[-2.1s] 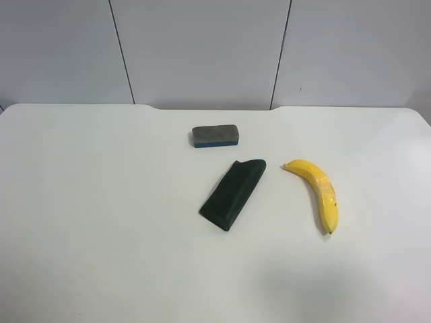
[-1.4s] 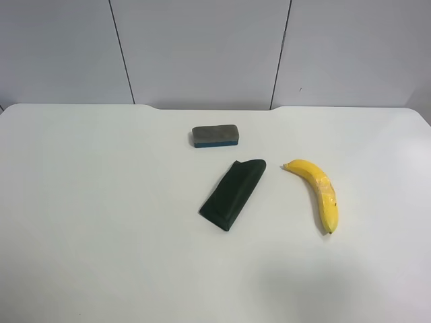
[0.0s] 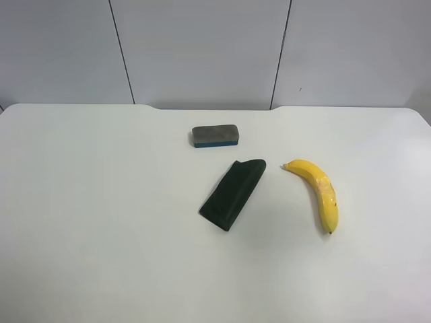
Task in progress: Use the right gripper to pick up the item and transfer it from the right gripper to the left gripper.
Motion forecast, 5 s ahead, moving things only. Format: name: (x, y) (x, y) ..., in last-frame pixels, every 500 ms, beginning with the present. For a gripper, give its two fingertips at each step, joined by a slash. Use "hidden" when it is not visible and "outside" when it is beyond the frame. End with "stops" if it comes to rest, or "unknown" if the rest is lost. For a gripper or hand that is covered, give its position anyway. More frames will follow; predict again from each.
yellow banana: (320, 189) (320, 189) (320, 189) (320, 189) (320, 189) (320, 187) (320, 186) (320, 184) (301, 177) (280, 169) (255, 158)
right gripper: outside (355, 184)/(422, 176) (325, 196)/(381, 189) (312, 209)/(363, 203) (308, 216)/(358, 211) (314, 214)/(354, 210) (320, 213)/(351, 208) (326, 211)/(347, 207) (312, 207)/(332, 200) (298, 203)/(317, 193) (279, 194)/(297, 183)

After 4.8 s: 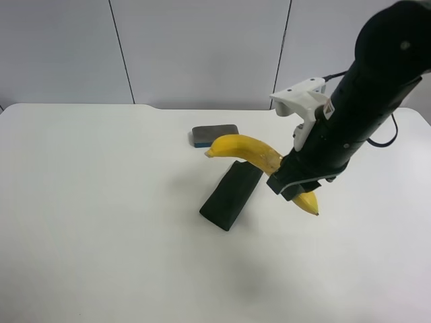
yellow banana: (267, 164) (230, 145) (189, 168) (174, 175) (160, 180) (154, 181) (155, 183) (160, 182) stops
left gripper: outside outside (24, 213)/(0, 176) (65, 221)/(33, 173) (100, 222)/(76, 160) (121, 218)/(106, 150) (125, 186)/(120, 159) (128, 184)/(123, 157) stops
right gripper: (288, 200)/(306, 188) (258, 182)/(277, 170) (223, 201)/(239, 187) (210, 209)/(226, 194) (196, 216)/(212, 199) (190, 218)/(205, 201) (191, 222)/(208, 202) (176, 232)/(218, 191) (192, 237)/(242, 188) (212, 218)/(263, 169) (294, 220)/(329, 182)

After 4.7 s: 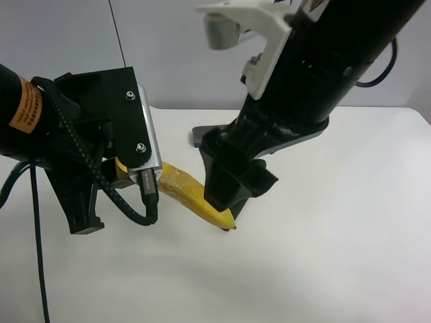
yellow banana: (162, 182) (162, 183) (162, 183) (162, 183) (162, 183) (162, 182) (145, 163) (129, 144) (125, 148) (128, 167) (128, 176)
left gripper: (129, 184)/(123, 157) (129, 185)/(124, 158) (129, 185)/(124, 158) (129, 185)/(124, 158) (129, 185)/(124, 158) (129, 184)/(123, 158) (115, 169)/(109, 144) (101, 153)/(95, 131) (103, 159)/(96, 141) (113, 178)/(107, 164) (120, 187)/(109, 167)
right gripper: (219, 211)/(271, 161) (336, 225)/(362, 194) (425, 236)/(430, 219) outside outside outside outside outside outside outside outside

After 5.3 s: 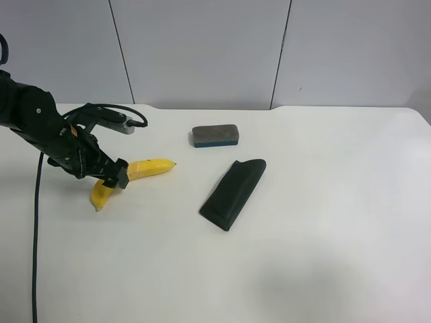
left gripper: (124, 188)/(108, 166) (93, 174)/(74, 154) (1, 168)/(0, 148) outside outside outside outside outside outside outside outside

